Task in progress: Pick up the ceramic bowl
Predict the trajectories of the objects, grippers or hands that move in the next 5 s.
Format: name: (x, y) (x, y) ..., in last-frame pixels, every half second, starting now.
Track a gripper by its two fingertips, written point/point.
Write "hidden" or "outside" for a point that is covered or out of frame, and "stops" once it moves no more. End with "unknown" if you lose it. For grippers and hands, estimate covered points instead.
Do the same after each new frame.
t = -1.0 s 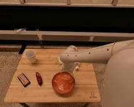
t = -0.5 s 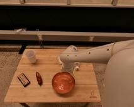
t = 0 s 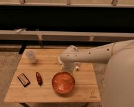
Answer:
orange ceramic bowl: (63, 83) (63, 83) (63, 83) (63, 83) (63, 83) (63, 83) (63, 83) (62, 81) (61, 77) (62, 70) (63, 67)
robot's right gripper: (74, 77)/(60, 73) (74, 77)/(60, 73) (74, 77)/(60, 73) (73, 77)/(60, 72) (77, 78)/(64, 73) (78, 81)/(65, 75) (75, 83)/(63, 76) (72, 84)/(64, 79) (69, 80)/(68, 80) (71, 75)/(70, 74) (72, 71)/(71, 71)

